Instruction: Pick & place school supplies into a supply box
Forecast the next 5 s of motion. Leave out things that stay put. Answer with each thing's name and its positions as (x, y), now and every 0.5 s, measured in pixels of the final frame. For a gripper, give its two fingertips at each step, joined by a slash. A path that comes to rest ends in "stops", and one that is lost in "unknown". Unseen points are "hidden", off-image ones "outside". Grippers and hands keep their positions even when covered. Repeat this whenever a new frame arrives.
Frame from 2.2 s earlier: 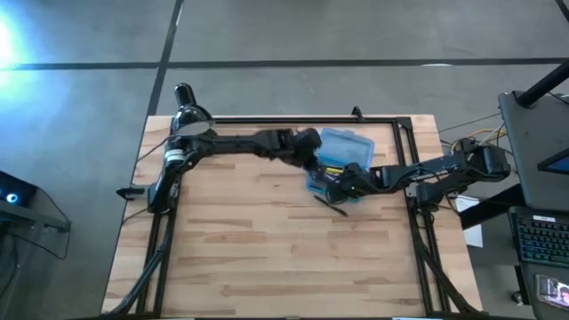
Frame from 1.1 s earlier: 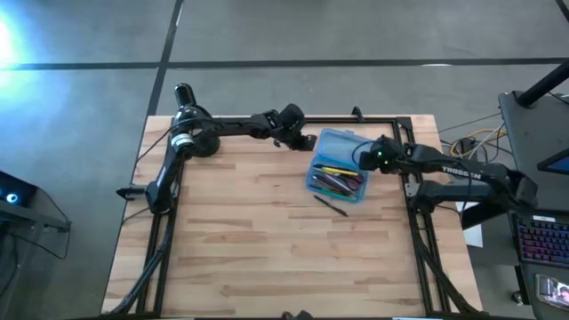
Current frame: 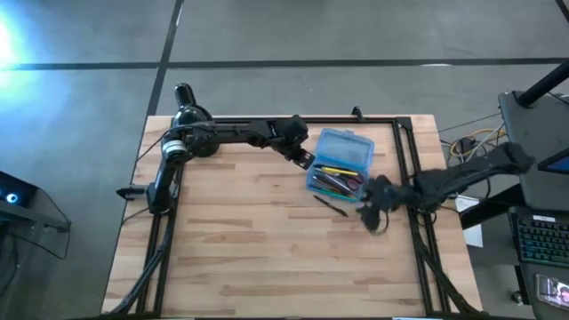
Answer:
blue plastic supply box: (340, 165) (340, 165) (340, 165) (340, 165) (340, 165) (340, 165) (340, 165) (335, 171) (329, 178) (324, 184) (324, 184)
black pen: (331, 206) (331, 206) (331, 206) (328, 207) (327, 195) (331, 175) (331, 175) (324, 180) (315, 186) (309, 190) (309, 190)
yellow pen: (336, 171) (336, 171) (336, 171) (336, 171) (336, 171) (336, 171) (336, 171) (330, 175) (323, 181) (317, 186) (317, 186)
green marker: (332, 193) (332, 193) (332, 193) (332, 193) (332, 193) (332, 193) (332, 193) (322, 198) (310, 203) (300, 208) (300, 208)
robot's left gripper: (305, 159)/(306, 160) (300, 167)/(301, 167) (301, 170)/(302, 171) (299, 167)/(300, 168) (290, 164)/(291, 165) (287, 178)/(289, 179) (306, 196)/(307, 197) (280, 205)/(281, 205) (265, 207)/(266, 207) (261, 206)/(262, 206) (268, 201)/(269, 201)
robot's right gripper: (356, 209)/(360, 201) (345, 223)/(349, 214) (340, 217)/(345, 209) (340, 216)/(341, 214) (337, 205)/(337, 204) (348, 187)/(353, 181) (349, 183)/(356, 177) (334, 190)/(336, 187) (290, 190)/(292, 187) (288, 160)/(290, 157) (347, 161)/(352, 158)

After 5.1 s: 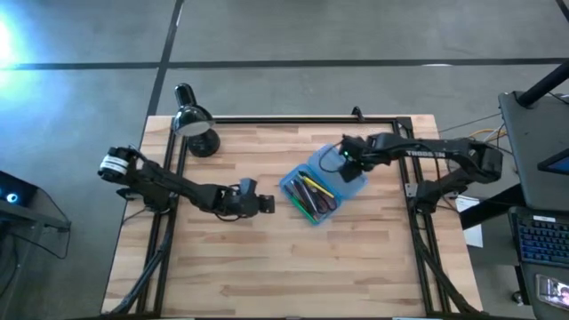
robot's left gripper: (271, 202)/(272, 202) (277, 202)/(278, 202) (279, 202)/(280, 202) (290, 204)/(291, 204) (279, 202)/(280, 202) (279, 207)/(280, 207) (280, 208)/(282, 207) (282, 204)/(283, 204) stops
robot's right gripper: (353, 168)/(360, 164) (355, 177)/(363, 171) (355, 176)/(360, 173) (354, 168)/(355, 168) (358, 160)/(360, 160) (349, 155)/(352, 154) (344, 159)/(346, 158) (344, 162)/(346, 161) (345, 158)/(347, 157) (341, 155)/(343, 154) (330, 155)/(331, 154)

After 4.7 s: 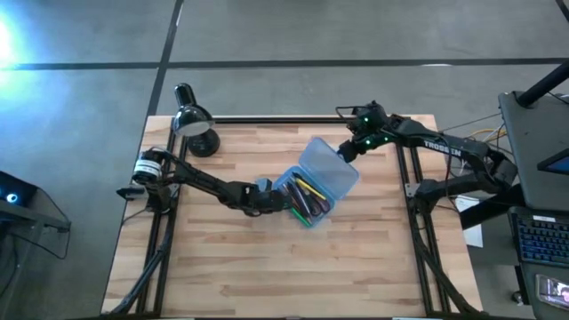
blue plastic supply box: (317, 182) (313, 183) (307, 196) (305, 200) (308, 200) (309, 202) (307, 209) stops
black pen: (303, 192) (305, 188) hidden hidden hidden hidden (309, 207) stops
yellow pen: (311, 189) (312, 185) hidden hidden hidden (320, 207) (317, 212) stops
robot's left gripper: (282, 203)/(283, 203) (283, 202)/(284, 202) (283, 202)/(285, 202) (283, 201)/(284, 201) (273, 189)/(274, 189) (266, 166)/(267, 166) (260, 165)/(262, 165) (248, 161)/(249, 162) (256, 171)/(256, 172) (238, 169)/(238, 169) (232, 191)/(232, 191)
robot's right gripper: (337, 155)/(338, 154) (326, 165)/(327, 164) (309, 183)/(310, 182) (300, 210)/(301, 208) (298, 199)/(299, 198) (301, 211)/(302, 209) (303, 160)/(305, 157) (371, 145)/(373, 142) (377, 167)/(377, 164) (380, 171)/(380, 170) (375, 177)/(376, 175)

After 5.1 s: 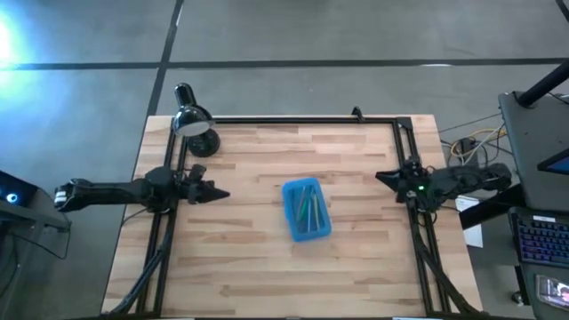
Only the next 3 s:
robot's right gripper: (375, 176)/(376, 175) (366, 163)/(366, 163) (369, 156)/(369, 156) stops

